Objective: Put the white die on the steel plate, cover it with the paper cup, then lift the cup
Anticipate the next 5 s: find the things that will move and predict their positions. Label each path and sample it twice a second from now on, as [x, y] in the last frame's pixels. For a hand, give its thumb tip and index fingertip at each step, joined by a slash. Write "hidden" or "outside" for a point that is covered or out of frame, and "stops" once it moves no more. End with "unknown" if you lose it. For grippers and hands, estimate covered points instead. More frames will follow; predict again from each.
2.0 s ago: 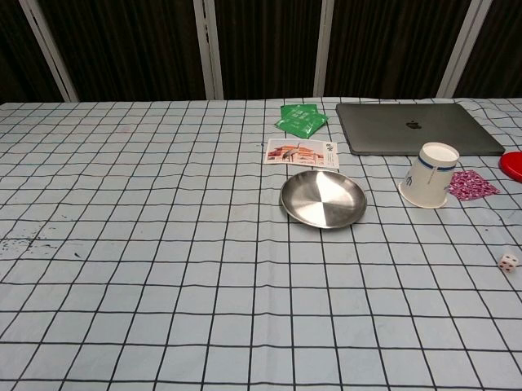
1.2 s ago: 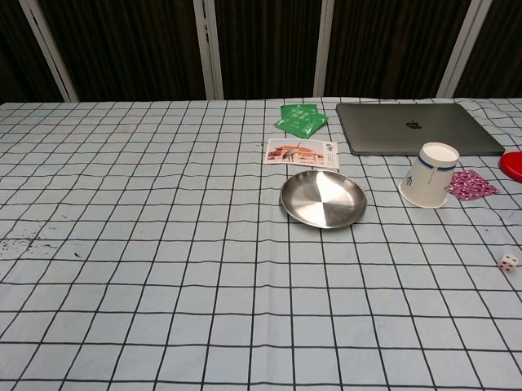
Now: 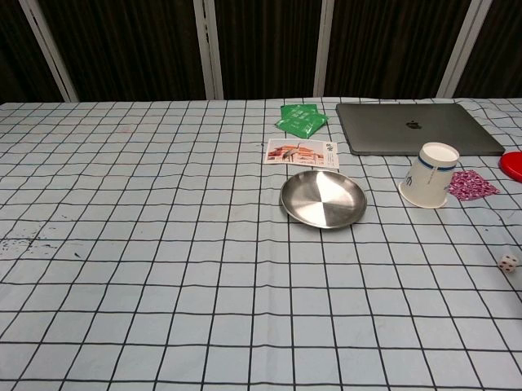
white die: [508, 263] [508, 263] [508, 263] [508, 263] [508, 263] [508, 263] [501, 255] [497, 255] [495, 245] [481, 189] [403, 152]
robot hand with orange thumb tip: outside [520, 275]/[518, 237] [516, 274]/[506, 233] [518, 272]/[509, 235] [517, 279]/[506, 240] [511, 276]/[504, 243] [508, 261]/[503, 244] [505, 261]/[500, 245] [503, 250]/[499, 235] [489, 196]/[485, 179] [411, 157]/[407, 142]

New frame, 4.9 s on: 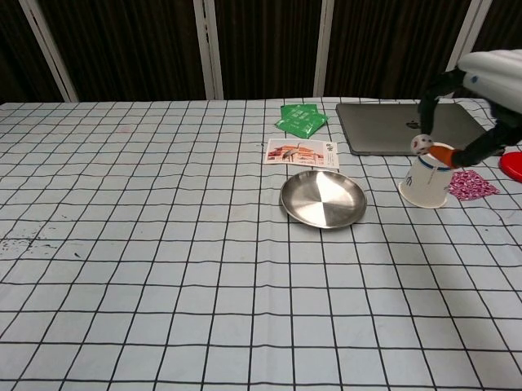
white die: [422, 144] [330, 184] [308, 191] [319, 181] [322, 195] [324, 200] stops
robot hand with orange thumb tip: [431, 150]/[426, 134] [334, 188]/[331, 174] [311, 195]/[308, 183] [322, 184]/[320, 173] [326, 198]/[323, 186] [329, 215]/[310, 152] [347, 188]/[327, 111] [429, 151]/[406, 67] [445, 169]/[418, 92] [450, 180]/[425, 119] [439, 182]/[416, 133]

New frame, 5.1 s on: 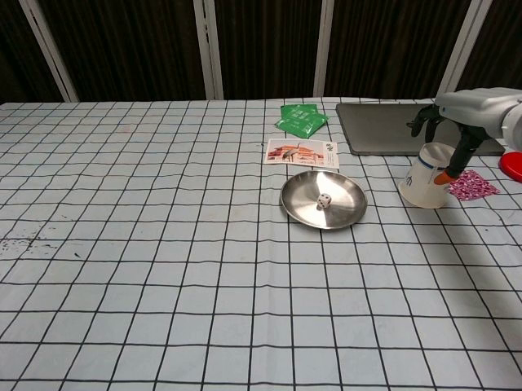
white paper cup: [429, 177] [429, 177] [428, 177] [429, 179] [430, 178] [407, 175] [351, 187] [317, 189] [312, 175] [330, 169] [325, 190]
robot hand with orange thumb tip: [436, 182]/[414, 135] [444, 176]/[424, 135] [442, 178]/[425, 141] [437, 178]/[423, 142] [437, 178]/[428, 146] [415, 174]/[405, 141] [358, 185]/[347, 152] [320, 187]/[312, 155] [315, 175]/[306, 144] [330, 172]/[319, 140] [318, 200]/[303, 165]

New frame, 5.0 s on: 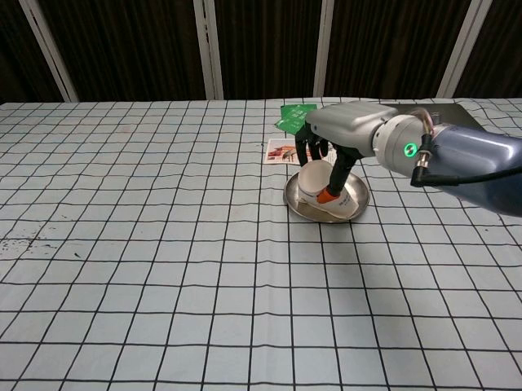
white die: hidden hidden hidden hidden hidden hidden hidden hidden [321, 203] hidden [301, 210]
white paper cup: [325, 190] [311, 183] [319, 175] [336, 176] [348, 183] [333, 188] [325, 186] [343, 185] [338, 191] [333, 163] [376, 129]
round steel plate: [327, 195] [327, 192] [327, 190] [333, 191] [340, 196] [334, 199] [324, 199] stops
robot hand with orange thumb tip: [318, 200]/[303, 165] [294, 195]/[283, 161] [303, 183]/[298, 149] [330, 180]/[327, 146] [346, 187]/[342, 151] [327, 193]/[323, 155] [317, 191]/[316, 153] [337, 191]/[334, 152] [334, 198]/[330, 159] [328, 170]/[326, 130] [370, 135]/[371, 95]

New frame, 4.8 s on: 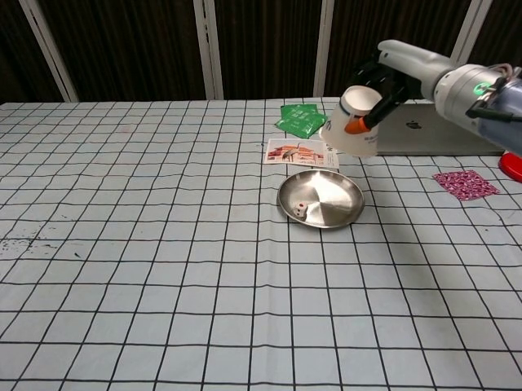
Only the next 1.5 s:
white paper cup: [352, 123] [412, 138] [427, 161] [431, 164]
robot hand with orange thumb tip: [346, 129]/[347, 88] [407, 144]/[409, 106] [423, 166]/[423, 131] [429, 166]/[419, 108]

